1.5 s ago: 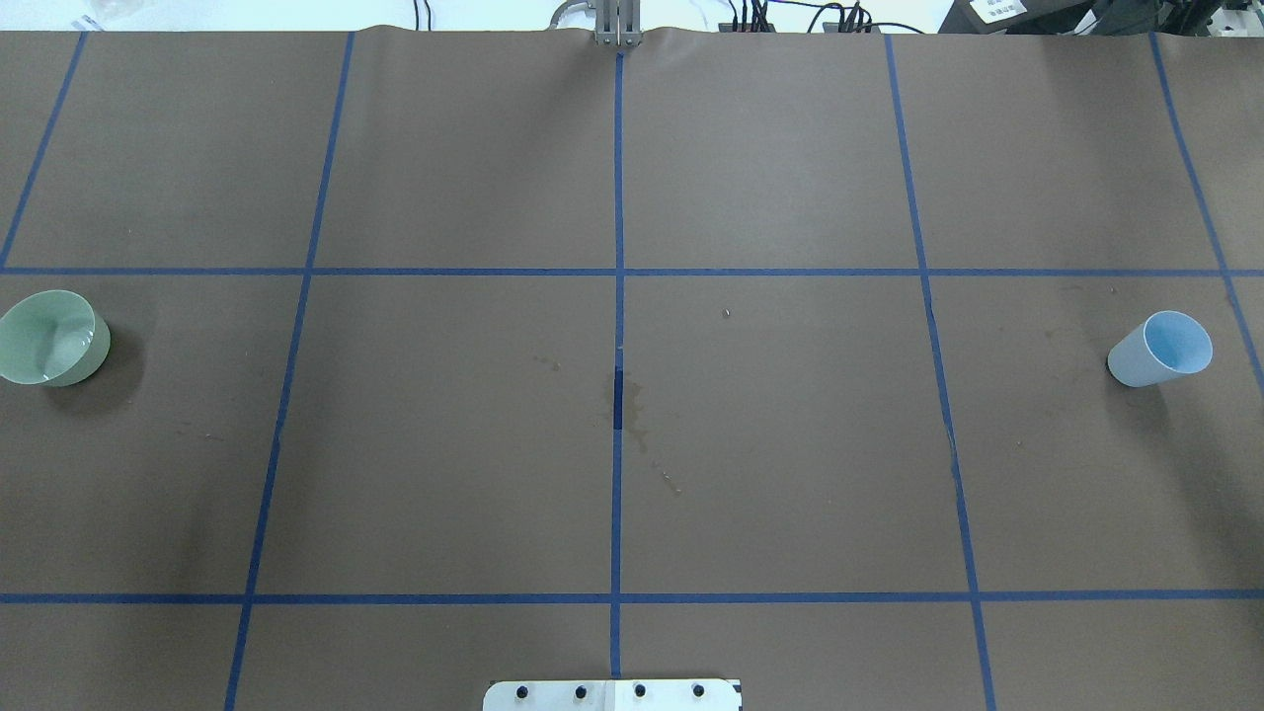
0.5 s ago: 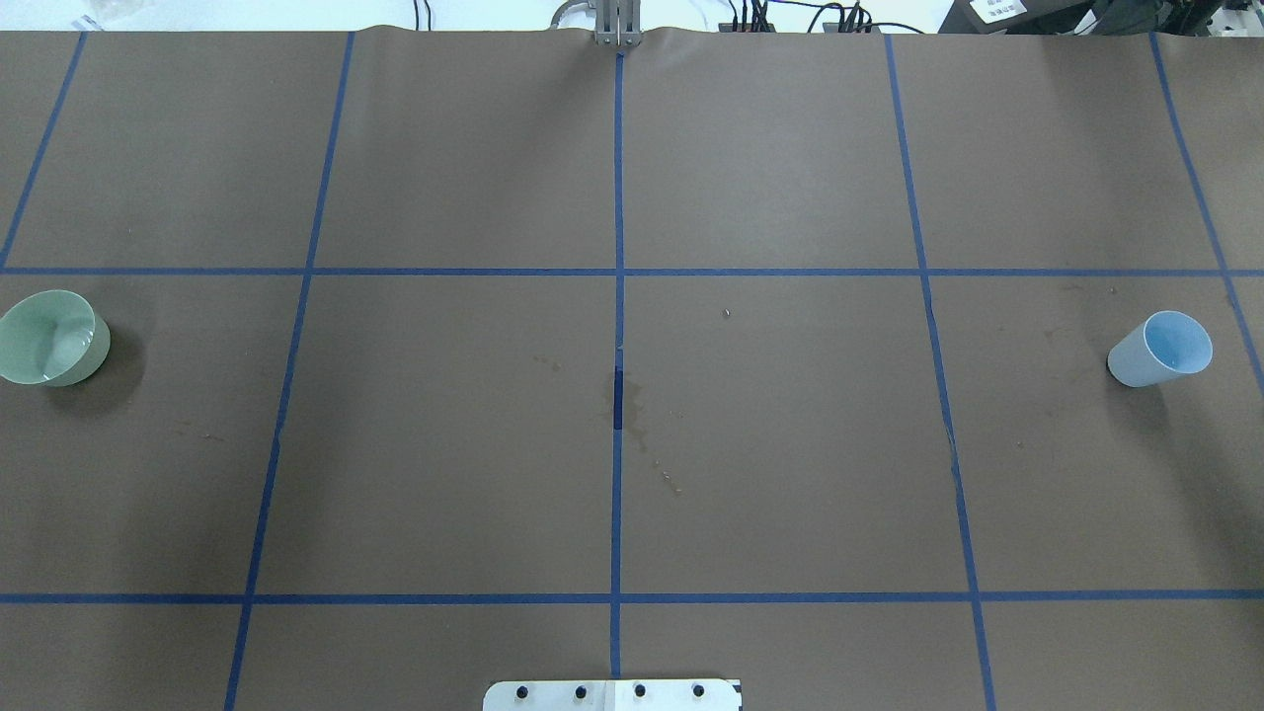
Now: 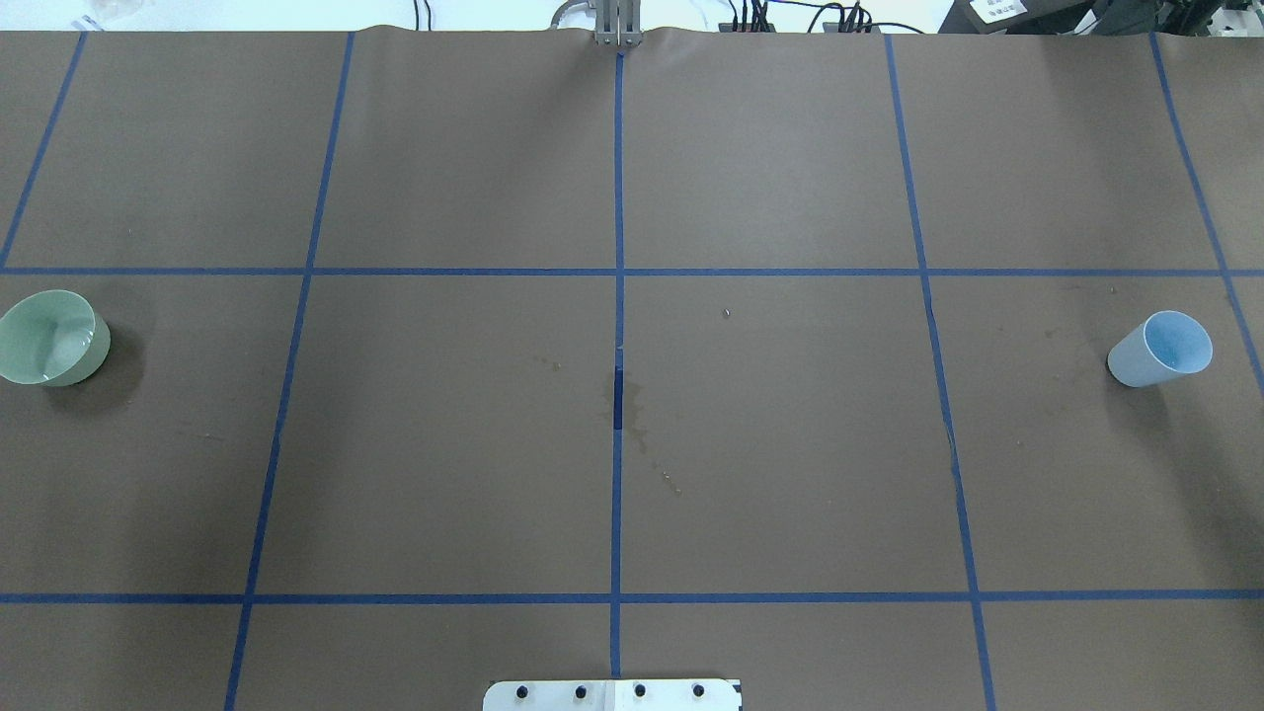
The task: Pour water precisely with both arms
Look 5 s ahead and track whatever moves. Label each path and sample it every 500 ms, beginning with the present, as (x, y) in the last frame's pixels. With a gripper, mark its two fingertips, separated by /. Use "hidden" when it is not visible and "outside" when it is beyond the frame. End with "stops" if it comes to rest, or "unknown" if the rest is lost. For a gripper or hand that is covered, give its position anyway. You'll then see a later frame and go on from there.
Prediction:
pale green bowl: (51, 338) (51, 338) (51, 338) (51, 338) (94, 310) (279, 306) (542, 325) (616, 380) (628, 385) stops
robot's left gripper: outside outside outside/(32, 324) outside/(39, 338) (70, 305)/(72, 305) (271, 261)/(273, 260) (501, 340)/(503, 339) (574, 397)/(575, 396) (581, 397)/(585, 396) (550, 381)/(601, 367) (542, 348)/(597, 332)

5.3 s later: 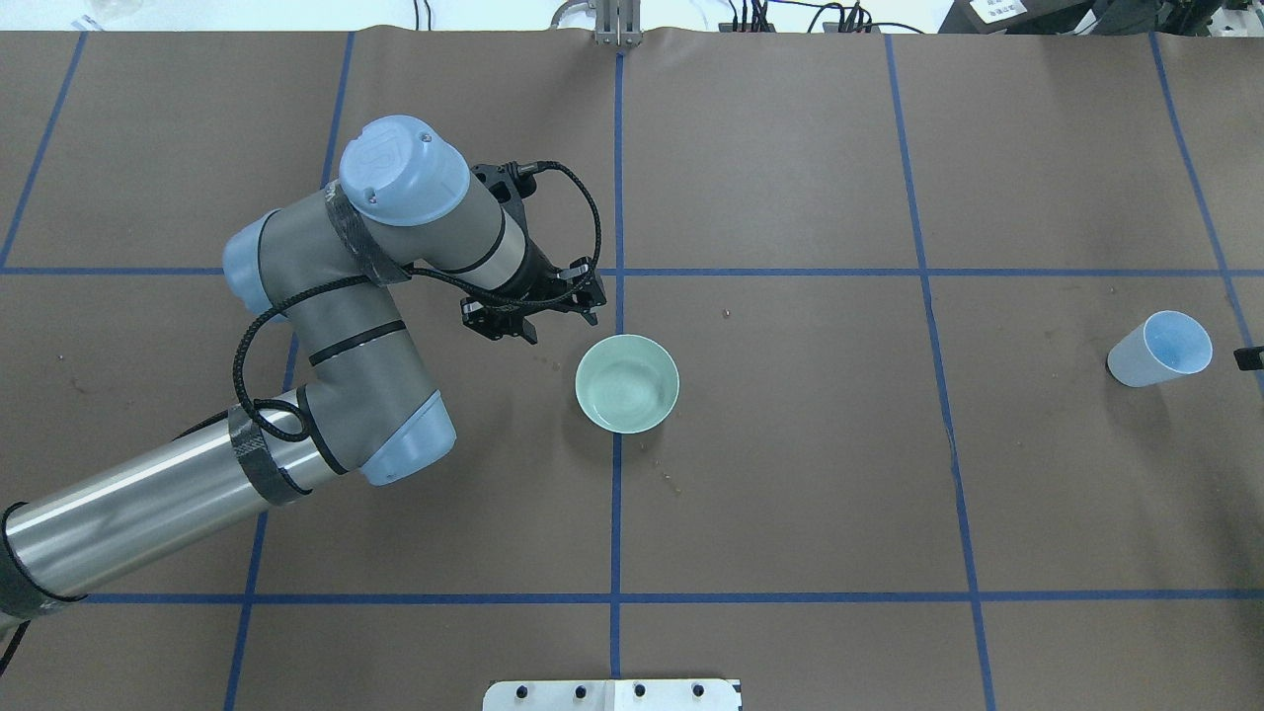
robot's left gripper: (535, 335)/(590, 318) (530, 326)/(584, 309) (523, 314)/(577, 296) (518, 309)/(573, 291) stops
robot's right gripper: (1241, 361)/outside (1239, 379)/outside (1187, 394)/(1240, 365) (1168, 392)/(1224, 362) (1147, 387)/(1200, 356) (1136, 374)/(1189, 342) (1127, 368)/(1179, 333) (1127, 370)/(1179, 336) (1133, 369)/(1186, 335) (1135, 365)/(1189, 332) (1124, 362)/(1177, 330)

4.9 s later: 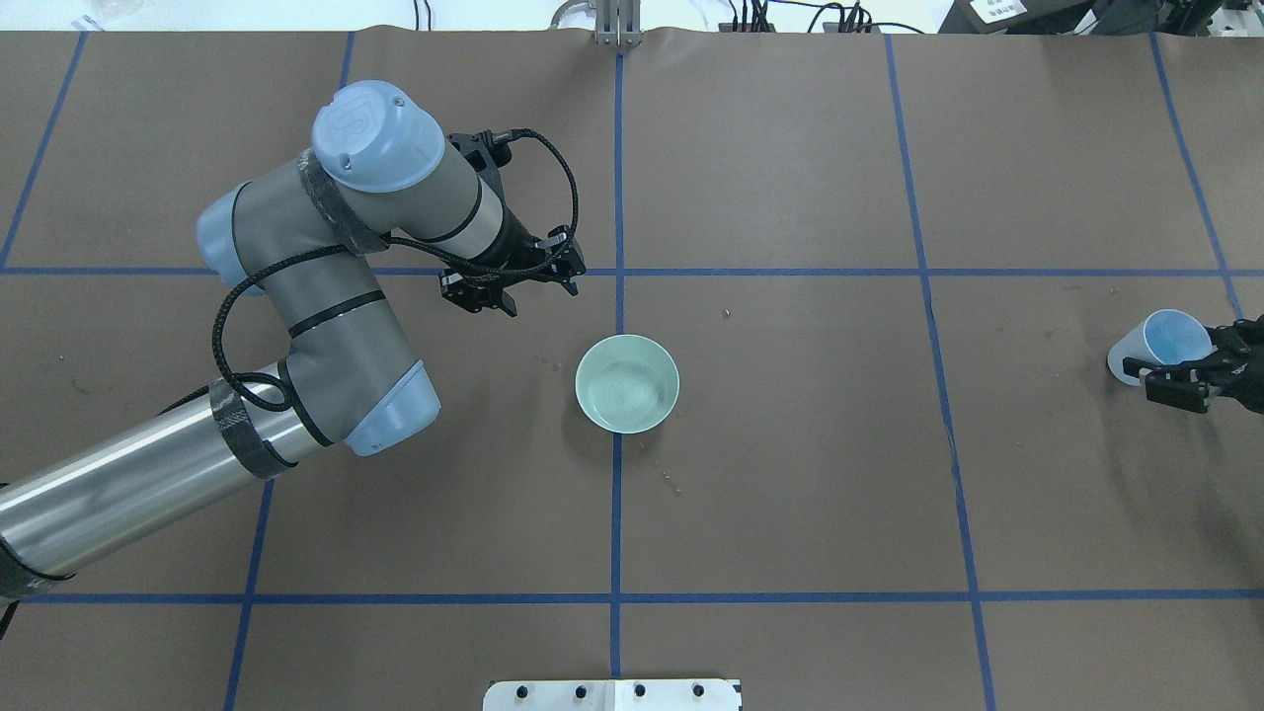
light blue cup: (1159, 348) (1159, 348) (1159, 348) (1157, 345) (1147, 336) (1104, 304) (999, 248) (877, 254) (795, 295) (741, 342) hidden
robot's left gripper: (515, 308)/(570, 289) (514, 306)/(570, 287) (512, 307)/(567, 288) (509, 306)/(565, 287) (507, 302)/(563, 283) (502, 293)/(557, 273) (458, 267)/(516, 245) (372, 255)/(430, 236) (324, 248)/(388, 228) (265, 248)/(331, 233) (243, 252)/(310, 238)
robot's right gripper: (1125, 363)/(1178, 331) (1125, 364)/(1177, 332) (1122, 362)/(1173, 330) (1121, 361)/(1168, 332) (1117, 354)/(1154, 330) (1070, 321)/(1108, 296) (966, 258)/(1010, 235) (837, 272)/(883, 246) (743, 348)/(788, 316) (700, 390)/(746, 355) (696, 400)/(739, 360)

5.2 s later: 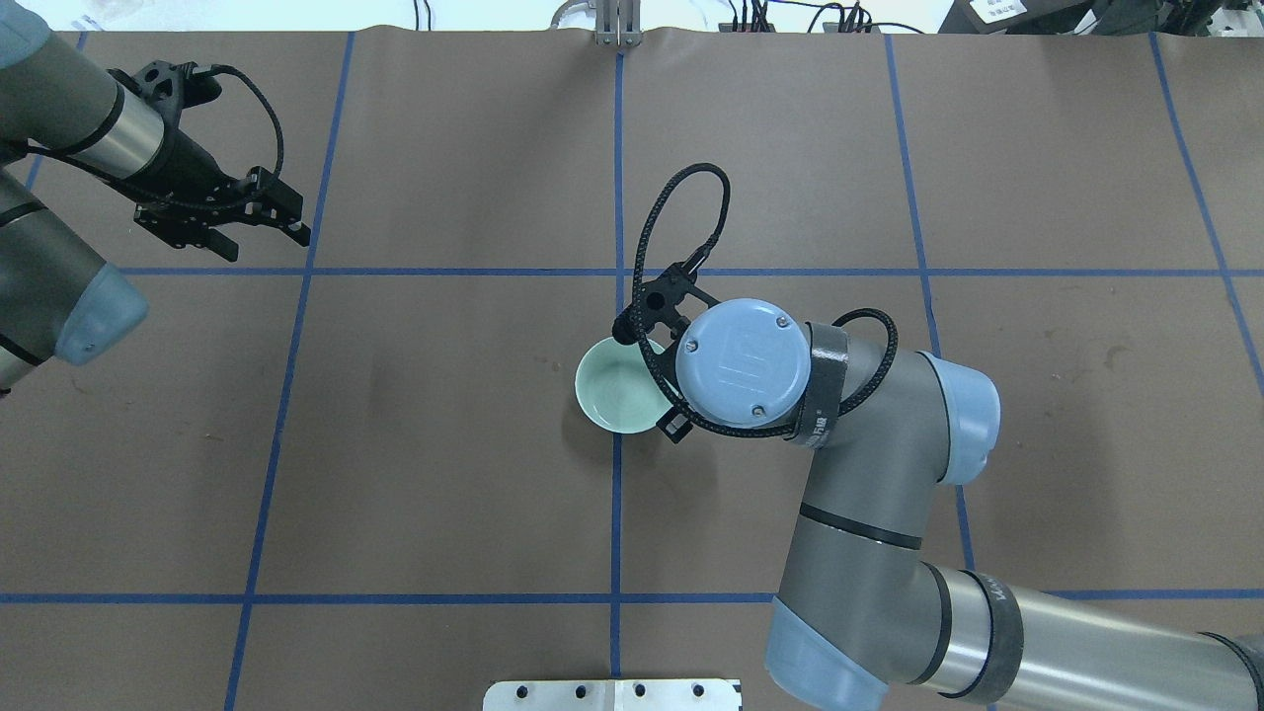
robot's right gripper: (692, 408)/(734, 366) (677, 414)/(715, 369) (677, 420)/(710, 372) (675, 414)/(704, 363) (682, 412)/(707, 359) (691, 416)/(712, 361) (685, 413)/(706, 358) (671, 416)/(701, 364) (677, 414)/(722, 373) (728, 369)/(783, 341) (892, 339)/(943, 318)

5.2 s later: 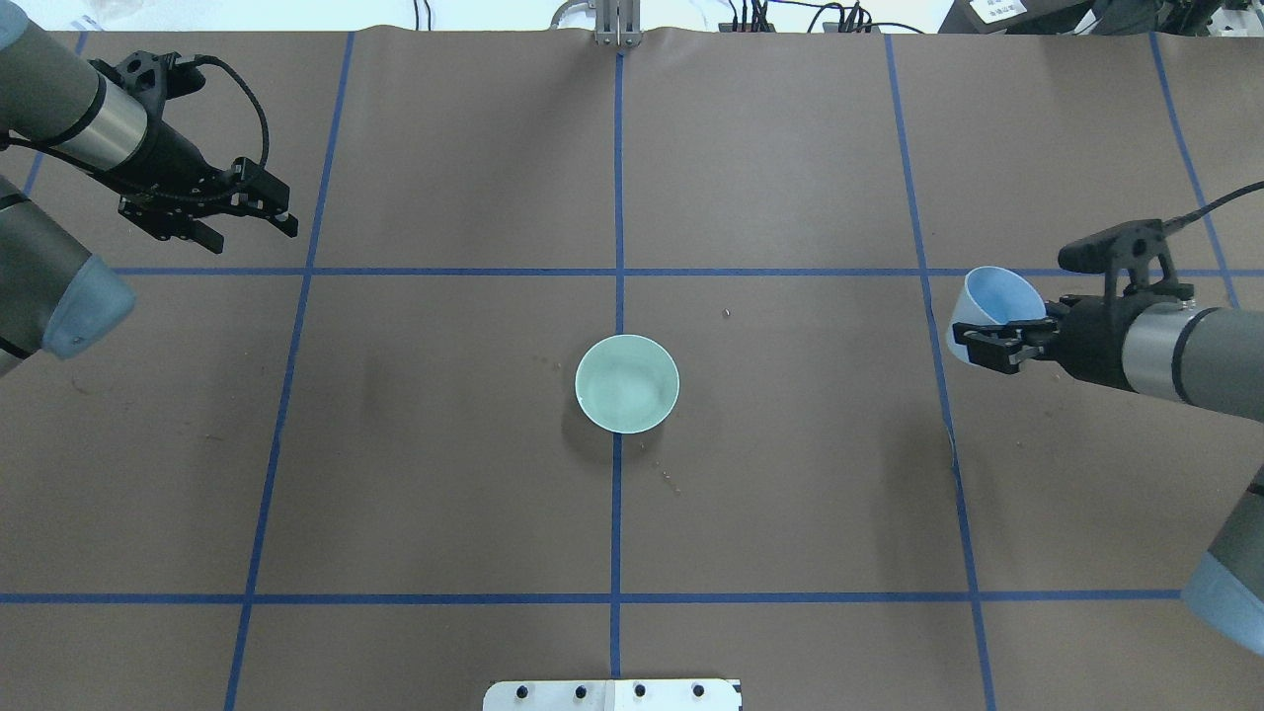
light blue cup: (997, 314) (1095, 311) (1173, 334) (1177, 338) (1150, 334) (1144, 334) (1138, 334) (1139, 342) stops
robot's right gripper: (956, 331)/(1004, 312) (1062, 320)/(1106, 304) (1136, 347)/(1180, 330) (1143, 351)/(1187, 332) (1112, 344)/(1154, 326) (1106, 343)/(1147, 325) (1103, 347)/(1144, 329) (1101, 357)/(1151, 335) (1110, 366)/(1164, 341) (1158, 399)/(1211, 371) (1207, 434)/(1255, 404)

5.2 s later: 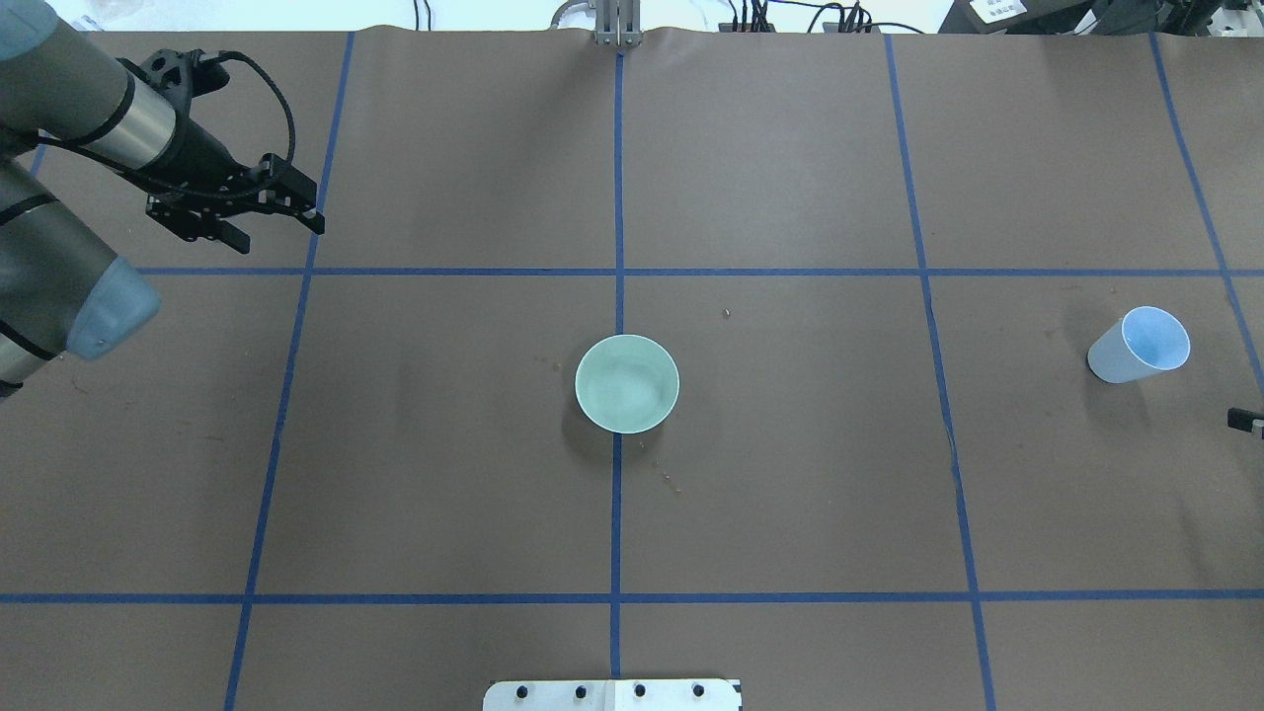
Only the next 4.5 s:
pale green bowl: (626, 383) (626, 383) (626, 383) (626, 383) (626, 383) (629, 380) (611, 341) (425, 305) (245, 306) (140, 314)
robot's left gripper: (249, 245)/(318, 228) (353, 269)/(423, 249) (465, 325)/(539, 307) (537, 392)/(610, 381) (553, 402)/(613, 395) (577, 403)/(591, 401) (559, 353)/(561, 353) (384, 310)/(387, 310) (193, 306)/(195, 306) (68, 324)/(70, 324)
robot's right gripper: (1228, 417)/outside outside outside outside outside outside outside outside stops

